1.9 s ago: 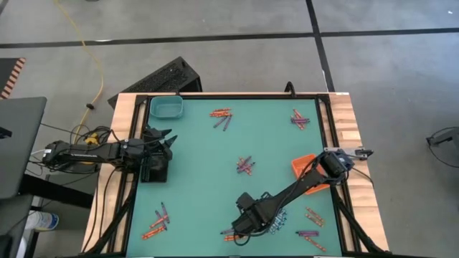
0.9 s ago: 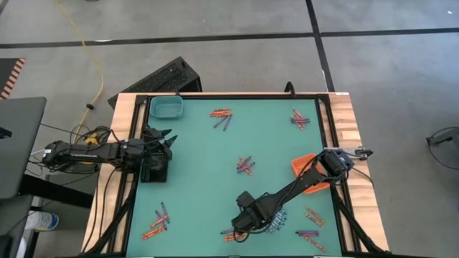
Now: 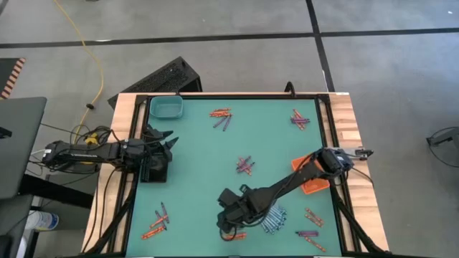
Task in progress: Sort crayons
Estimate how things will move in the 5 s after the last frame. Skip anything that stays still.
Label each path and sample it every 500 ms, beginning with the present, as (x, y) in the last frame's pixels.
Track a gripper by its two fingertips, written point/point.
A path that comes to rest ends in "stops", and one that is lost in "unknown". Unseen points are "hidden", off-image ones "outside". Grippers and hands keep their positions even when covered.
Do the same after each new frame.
blue crayon: hidden hidden hidden (191, 160) (187, 152) (186, 147) (188, 148) (190, 150) hidden hidden hidden
robot's left gripper: (174, 132)/(178, 138) (175, 134)/(179, 140) (179, 133)/(182, 141) (179, 135)/(178, 144) (184, 141)/(181, 150) (193, 145)/(190, 154) (197, 147)/(196, 154) (199, 154)/(199, 154) (201, 139)/(201, 140) (193, 116)/(193, 116) (177, 96)/(177, 96)
robot's right gripper: (226, 208)/(226, 208) (219, 201)/(219, 201) (212, 179)/(212, 179) (191, 160)/(191, 160) (185, 151)/(185, 151) (184, 146)/(184, 146) (185, 146)/(185, 146) (189, 147)/(190, 145) (213, 146)/(218, 136) (226, 157)/(231, 148) (236, 172)/(241, 163)

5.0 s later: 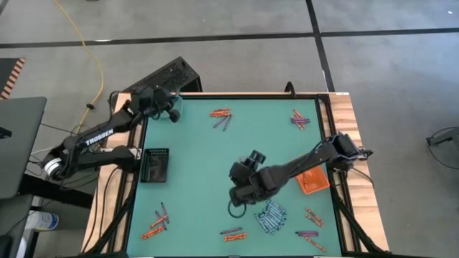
robot's left gripper: (177, 96)/(177, 96) (166, 95)/(166, 95) (163, 102)/(163, 103) (161, 104)/(162, 107) (161, 97)/(163, 103) (187, 111)/(189, 117) (201, 159)/(201, 166) (199, 186)/(197, 193) (198, 195)/(196, 202) (198, 195)/(196, 203) (199, 192)/(197, 199)
robot's right gripper: (236, 172)/(241, 163) (246, 191)/(251, 182) (247, 196)/(252, 187) (247, 196)/(252, 187) (258, 187)/(264, 179) (250, 216)/(252, 206) (238, 231)/(238, 221) (237, 235)/(237, 225) (237, 230)/(237, 222) (238, 227)/(237, 223) (237, 224)/(237, 224)

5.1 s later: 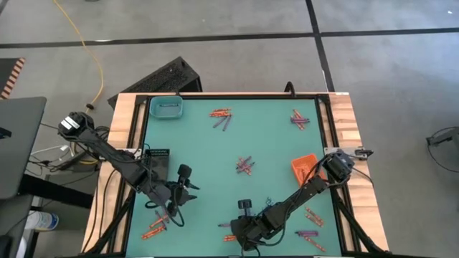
purple crayon: (229, 225) (227, 214) (224, 206) (223, 199) (227, 187) (227, 162) (222, 149) (211, 153) (206, 156) (208, 158) (223, 159)
robot's left gripper: (200, 190)/(198, 197) (202, 181)/(200, 188) (201, 176)/(199, 182) (203, 167)/(202, 173) (209, 156)/(209, 163) (210, 147)/(211, 154) (212, 151)/(211, 159) (206, 159)/(205, 167) (204, 158)/(202, 165) (203, 160)/(201, 168) (207, 161)/(205, 169)
robot's right gripper: (237, 223)/(237, 223) (234, 213)/(234, 213) (231, 206)/(231, 206) (230, 198)/(230, 198) (234, 187)/(234, 187) (235, 163)/(235, 163) (230, 151)/(230, 151) (220, 154)/(220, 154) (214, 157)/(214, 157) (212, 158)/(212, 158) (232, 163)/(232, 163)

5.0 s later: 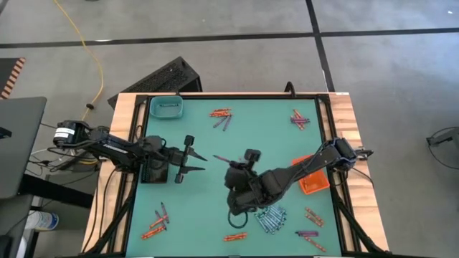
purple crayon: (223, 159) (229, 163) (235, 166) (222, 165) (207, 168) (197, 169) (196, 169) (197, 169) (200, 167) hidden hidden
robot's left gripper: (207, 161)/(205, 169) (207, 160)/(205, 167) (208, 153)/(208, 160) (208, 156)/(207, 164) (205, 164)/(202, 172) (198, 163)/(195, 171) (195, 169)/(195, 170) (196, 170)/(196, 170) (203, 163)/(203, 164) (177, 158)/(177, 158) (177, 160)/(177, 161)
robot's right gripper: (232, 163)/(232, 163) (237, 166)/(237, 166) (243, 169)/(243, 169) (228, 167)/(228, 167) (213, 169)/(213, 169) (204, 170)/(204, 170) (202, 169)/(202, 169) (203, 170)/(204, 167) (207, 169)/(212, 160) (215, 170)/(218, 162) (216, 172)/(219, 164)

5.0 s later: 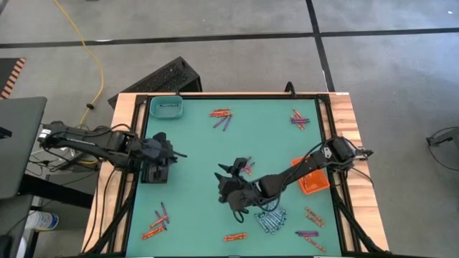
robot's left gripper: (177, 160)/(177, 161) (164, 156)/(164, 157) (159, 160)/(160, 160) (155, 161)/(157, 163) (161, 159)/(165, 164) (190, 174)/(190, 181) (198, 190)/(196, 197) stops
robot's right gripper: (216, 172)/(219, 164) (219, 173)/(222, 165) (225, 178)/(227, 171) (227, 178)/(228, 171) (233, 175)/(234, 167) (244, 167)/(244, 159) (248, 159)/(246, 151) (248, 159)/(245, 152) (251, 161)/(249, 156) (251, 159)/(251, 158) (250, 156)/(250, 156)

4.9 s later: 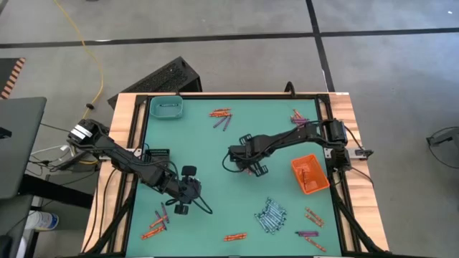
purple crayon: hidden hidden (225, 156) (213, 168) (207, 172) (204, 172) (201, 173) hidden hidden hidden hidden
purple crayon: hidden hidden hidden (252, 125) (252, 120) (251, 113) (251, 106) stops
robot's left gripper: (199, 190)/(198, 197) (201, 184)/(200, 191) (204, 162)/(205, 169) (199, 162)/(200, 171) (205, 167)/(205, 175) (211, 174)/(211, 177) (210, 174)/(210, 175) (175, 154)/(175, 154) (161, 160)/(162, 161) (161, 162)/(161, 163) (159, 162)/(161, 165)
robot's right gripper: (251, 157)/(251, 157) (243, 157)/(243, 157) (234, 156)/(234, 156) (215, 169)/(215, 169) (208, 170)/(208, 170) (210, 173)/(210, 173) (213, 170)/(213, 165) (231, 161)/(232, 150) (237, 160)/(237, 151) (248, 152)/(249, 144) (249, 151)/(250, 142)

